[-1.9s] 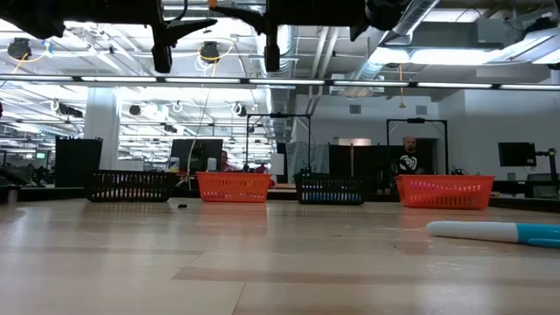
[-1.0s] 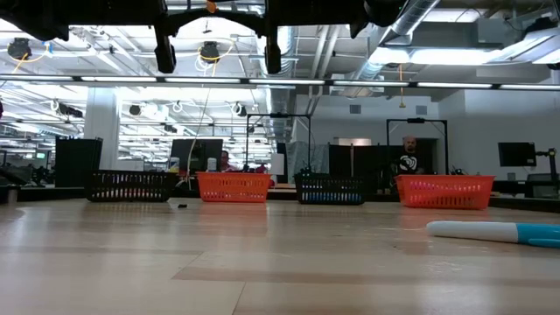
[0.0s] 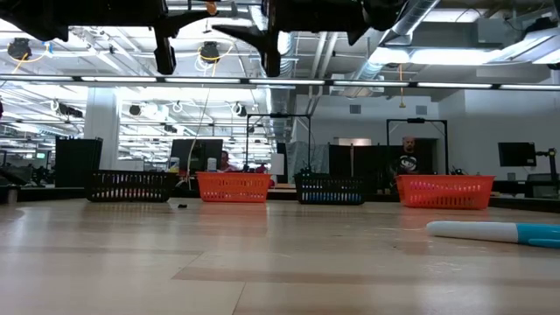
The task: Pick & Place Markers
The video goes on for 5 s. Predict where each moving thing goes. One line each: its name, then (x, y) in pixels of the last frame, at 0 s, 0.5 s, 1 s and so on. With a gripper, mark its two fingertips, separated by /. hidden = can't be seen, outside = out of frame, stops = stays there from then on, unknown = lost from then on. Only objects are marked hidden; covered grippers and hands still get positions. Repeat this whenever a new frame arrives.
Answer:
orange-capped marker: (211, 7) (213, 32) (208, 75) (200, 103) (175, 124) (145, 139) (136, 166) (134, 184) (133, 190) stops
robot's left gripper: (221, 9)/(221, 3) (223, 32)/(223, 26) (219, 74)/(220, 69) (212, 100)/(213, 96) (187, 122)/(189, 120) (151, 140)/(152, 139) (139, 173)/(140, 173) (142, 179)/(143, 180) (141, 183)/(142, 185) (154, 149)/(159, 151) (200, 67)/(205, 54)
robot's right gripper: outside/(215, 21) (221, 17)/(225, 50) (227, 26)/(230, 55) (250, 16)/(252, 41) (309, 4)/(311, 29) outside/(348, 23) (369, 16)/(368, 40) (368, 16)/(367, 41) (369, 14)/(367, 40) (369, 15)/(367, 39) (372, 9)/(367, 34)

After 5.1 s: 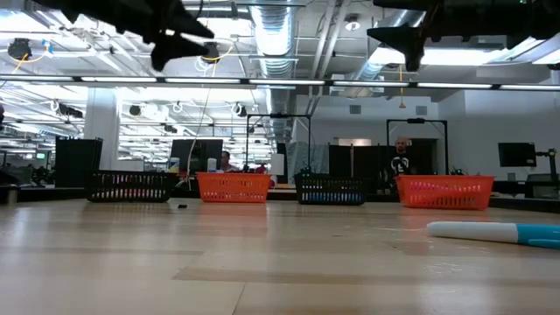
robot's left gripper: (209, 54)/(212, 39) (248, 61)/(253, 42) (257, 31)/(260, 6) outside outside outside outside (176, 10)/outside stops
robot's right gripper: (373, 6)/(367, 33) outside/(368, 19) outside/(369, 16) outside/(371, 13) outside outside outside outside/(409, 5) (516, 26)/(468, 68) outside/(547, 126) outside

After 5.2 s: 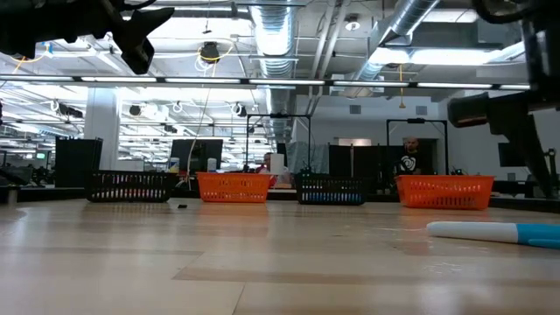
pink-capped marker: hidden hidden hidden hidden hidden (482, 87) hidden hidden hidden hidden (199, 2)
robot's left gripper: (176, 9)/outside (176, 9)/outside (176, 7)/outside (176, 6)/outside (176, 6)/outside (176, 3)/outside (176, 2)/outside (176, 0)/outside outside (187, 20)/outside (192, 17)/outside
robot's right gripper: outside/(557, 194) outside outside outside outside (496, 101)/(490, 103) outside outside outside outside outside/(200, 2)

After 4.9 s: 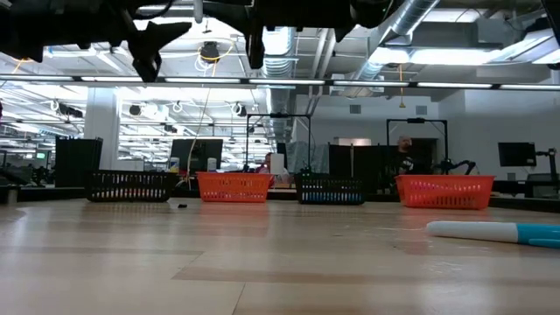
robot's left gripper: (194, 25)/outside (187, 0)/outside outside outside outside (195, 4)/outside (198, 2)/outside (210, 1)/outside outside outside outside
robot's right gripper: outside outside/(200, 1) outside outside outside outside outside outside outside outside outside

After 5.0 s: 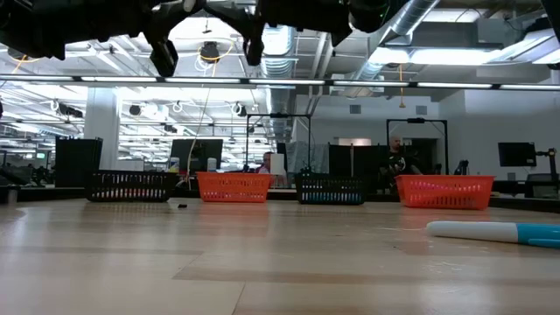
pink-capped marker: (192, 2) (182, 28) (173, 56) (163, 90) (153, 124) (143, 154) (136, 167) (129, 180) (125, 189) stops
robot's left gripper: outside (206, 32)/(205, 27) (181, 68)/(181, 63) (159, 134)/(161, 133) (156, 157)/(157, 157) (138, 162)/(139, 162) (125, 183)/(126, 183) (124, 184)/(125, 184) (124, 182)/(127, 184) (144, 128)/(151, 126) (193, 52)/(196, 36)
robot's right gripper: outside (218, 5)/(215, 33) (233, 27)/(231, 50) (264, 21)/(262, 41) (301, 39)/(300, 50) (321, 39)/(321, 48) (343, 22)/(342, 31) (348, 20)/(346, 30) (348, 19)/(346, 30) (349, 22)/(347, 32) outside/(369, 3)

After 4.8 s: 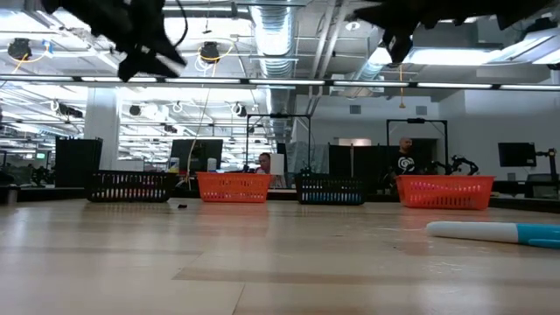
blue-capped marker: (499, 233) (499, 233) (499, 233) (499, 233) (499, 233) (499, 233) (499, 233) (498, 233) (496, 232) (422, 217) (336, 192)
robot's left gripper: (178, 82)/(184, 71) (197, 27)/(199, 8) outside outside outside outside (134, 7)/outside (134, 5)/outside (134, 5)/outside outside (139, 5)/outside
robot's right gripper: (359, 3)/(355, 16) outside/(407, 10) (446, 36)/(430, 52) (484, 87)/(462, 103) (508, 115)/(485, 135) (531, 140)/(497, 164) (530, 153)/(498, 175) (546, 250)/(518, 252) (514, 252)/(512, 251) (423, 220)/(422, 220) (346, 188)/(346, 189)

